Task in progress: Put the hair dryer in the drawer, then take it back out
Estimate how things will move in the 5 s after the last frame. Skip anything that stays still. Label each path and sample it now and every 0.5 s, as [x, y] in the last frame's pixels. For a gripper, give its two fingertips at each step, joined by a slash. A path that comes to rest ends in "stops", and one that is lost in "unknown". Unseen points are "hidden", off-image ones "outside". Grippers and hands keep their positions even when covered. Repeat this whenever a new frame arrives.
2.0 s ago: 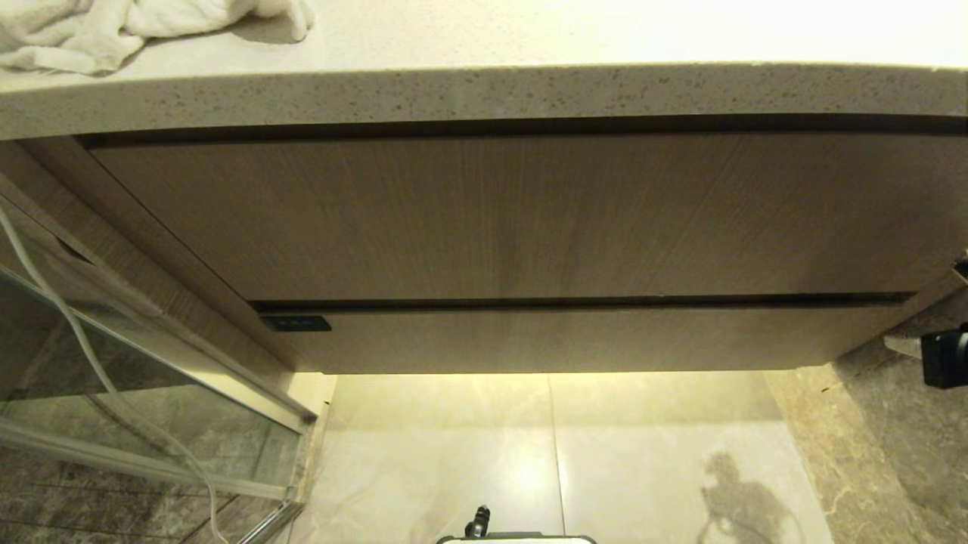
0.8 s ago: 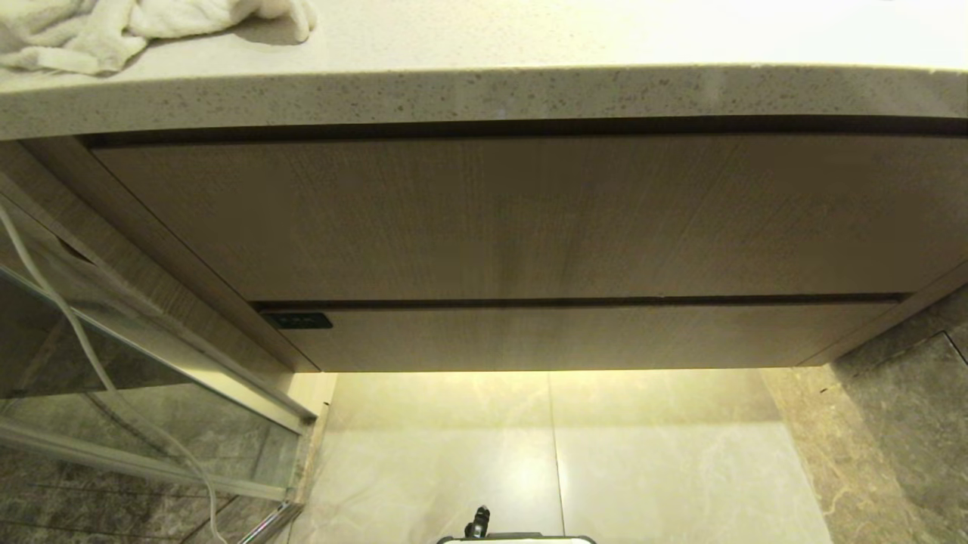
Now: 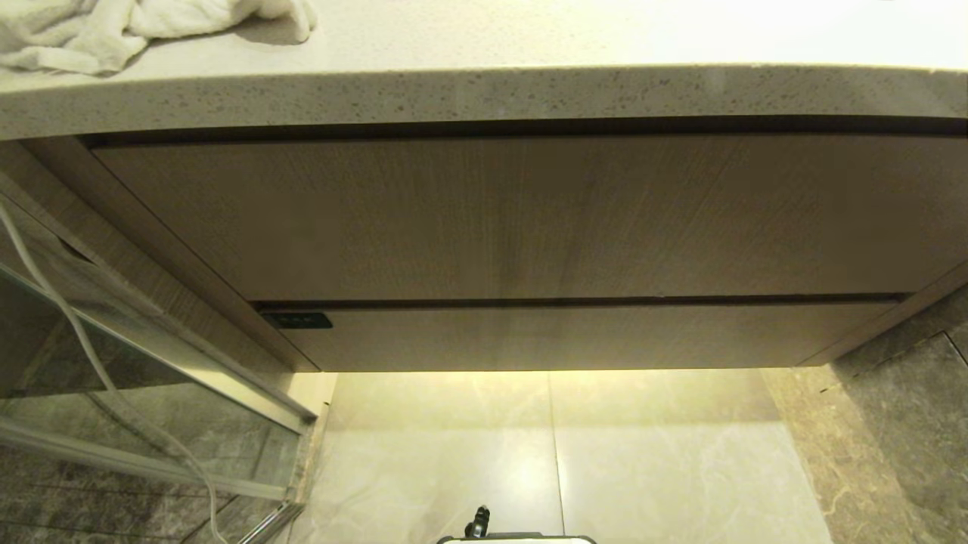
robot's right gripper: outside outside outside outside outside [785, 399]/[786, 397] [685, 390]/[688, 383] [672, 420]/[682, 373] [661, 397]/[668, 331] [653, 393]/[661, 325] [640, 370]/[651, 306]

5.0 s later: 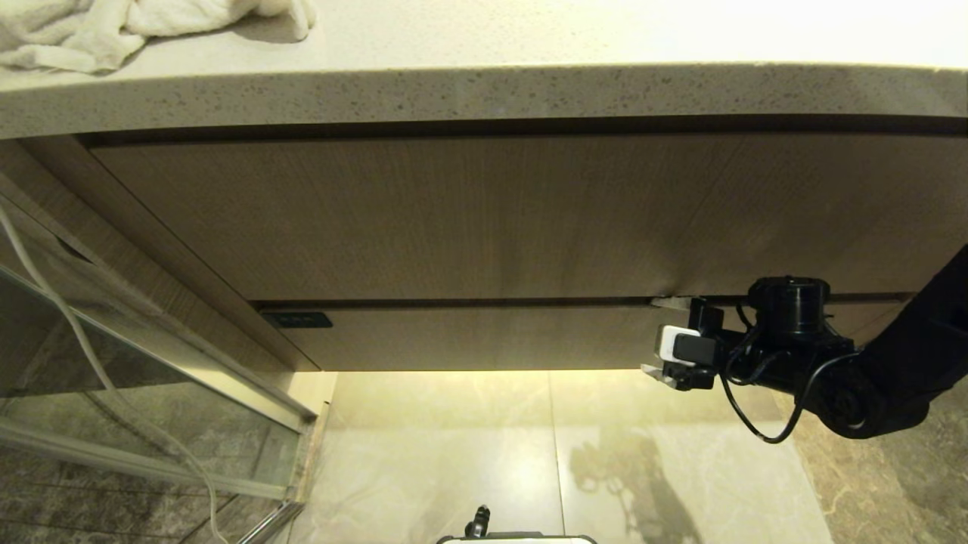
wooden drawer: [576, 337] [576, 337] [576, 337] [576, 337] [576, 337] [576, 337] [576, 337] [576, 337] [576, 337] [579, 344] [583, 361]
robot's right gripper: [640, 370]/[651, 306] [646, 361]/[659, 300] [676, 379]/[690, 317] [700, 401]/[712, 336] [704, 396]/[719, 327] [689, 403]/[699, 329] [672, 382]/[683, 312] [662, 371]/[675, 304] [658, 366]/[672, 303] [680, 383]/[696, 324] [688, 408]/[701, 347]

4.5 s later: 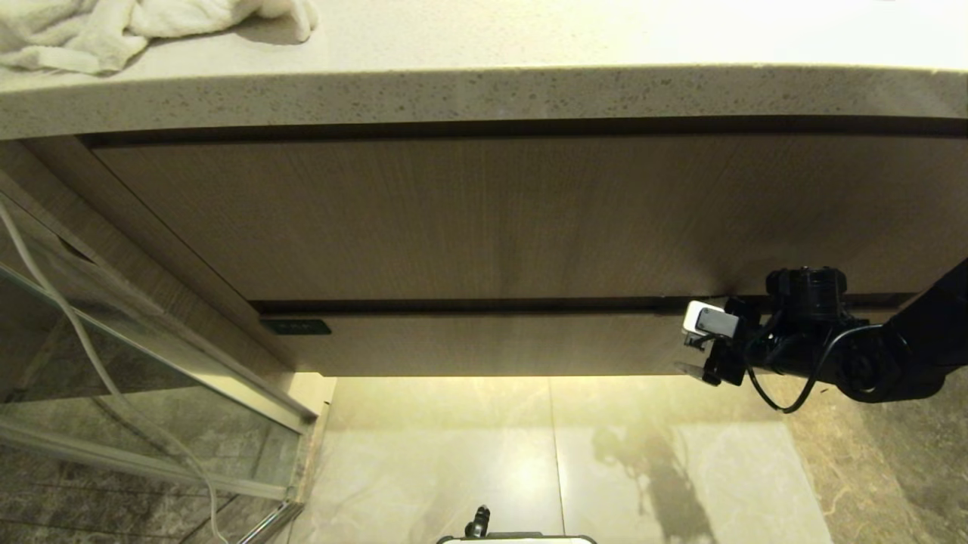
wooden drawer: [579, 345] [583, 362] [587, 379] [587, 386] [587, 393] [585, 402] [583, 413] stops
white hair dryer: hidden hidden hidden hidden [718, 335] [720, 342] [723, 354] stops
robot's right gripper: [681, 385]/[697, 326] [688, 409]/[701, 347] [708, 428]/[716, 361] [796, 524]/[788, 431] [821, 434]/[833, 398] [867, 368]/[868, 367] [847, 389]/[848, 388] [808, 403]/[827, 397] [756, 386]/[795, 369] [738, 384]/[783, 364] [725, 391]/[772, 373]

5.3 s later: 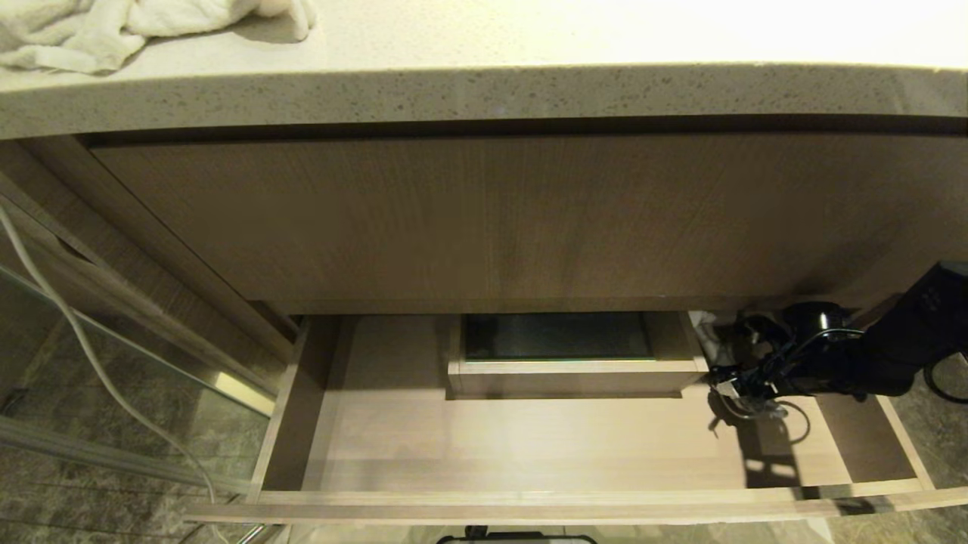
white hair dryer: [724, 358] [729, 356] [734, 354] [739, 352] [747, 356] [761, 364] [780, 360] [805, 352] [835, 344] [865, 336] [894, 327]
robot's right gripper: [721, 391]/[767, 374] [711, 391]/[757, 374] [721, 383]/[743, 375] [733, 384]/[756, 375] [748, 386]/[772, 377] [769, 401]/[793, 389] [801, 404]/[826, 390] [839, 399]/[868, 384] [875, 392]/[909, 375] [917, 370]/[960, 353] [960, 404]/outside

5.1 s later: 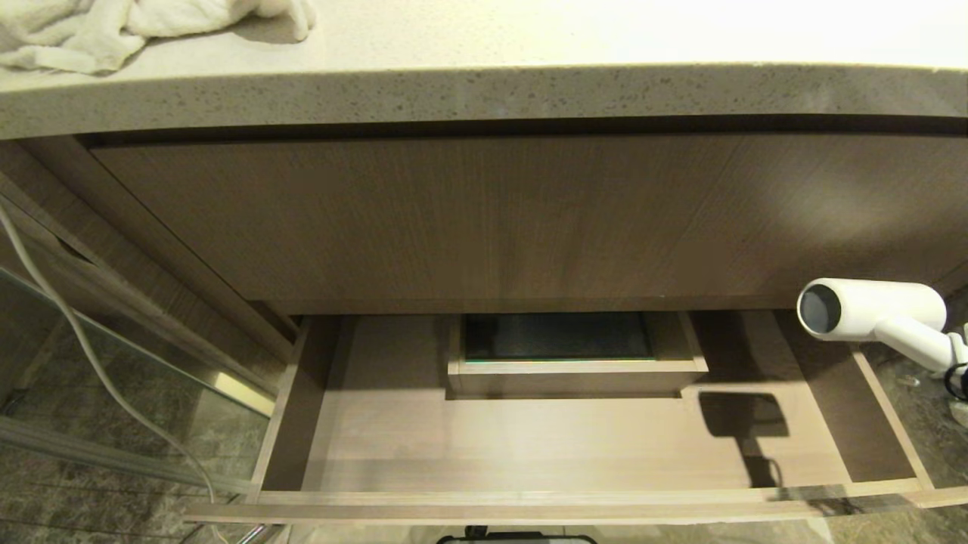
wooden drawer: [582, 417] [582, 421] [581, 425] [576, 435] [572, 444] stops
white hair dryer: [898, 326] [924, 328] [950, 329] [966, 315] [966, 287] [947, 229] [901, 166] [867, 142] [844, 163] [835, 171] [835, 171]
robot's right gripper: [965, 411]/outside outside outside outside outside outside outside [886, 183]/[923, 170] [848, 199]/[883, 186] [850, 190]/[911, 164] [925, 242]/[966, 227]

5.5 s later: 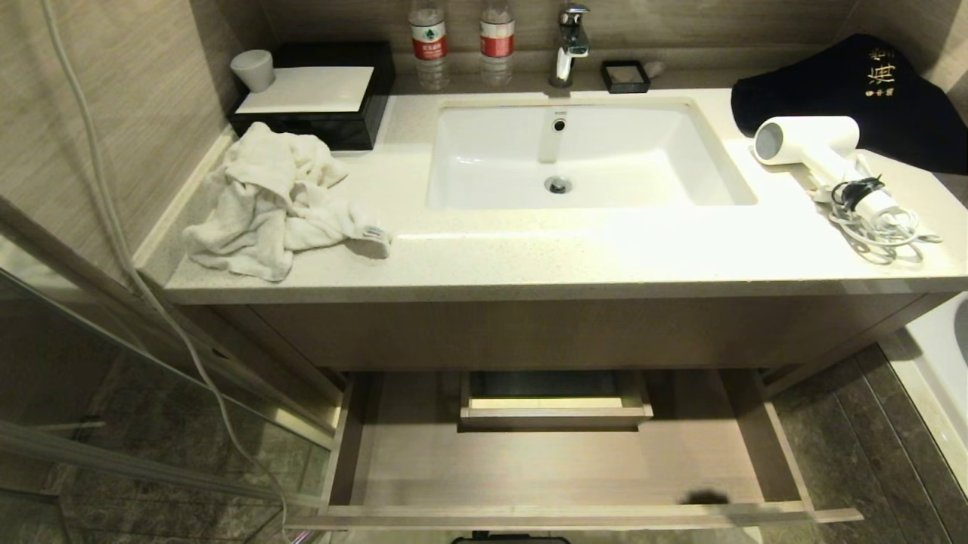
wooden drawer: [569, 449] [570, 448] [573, 443] [578, 434] [581, 423] [582, 413] [582, 419] stops
white hair dryer: [835, 171] [849, 161] [871, 130] [907, 73] [935, 6] hidden hidden hidden hidden hidden hidden
robot's right gripper: outside outside outside outside outside outside [961, 530]/[963, 529] [966, 492]/outside outside outside outside

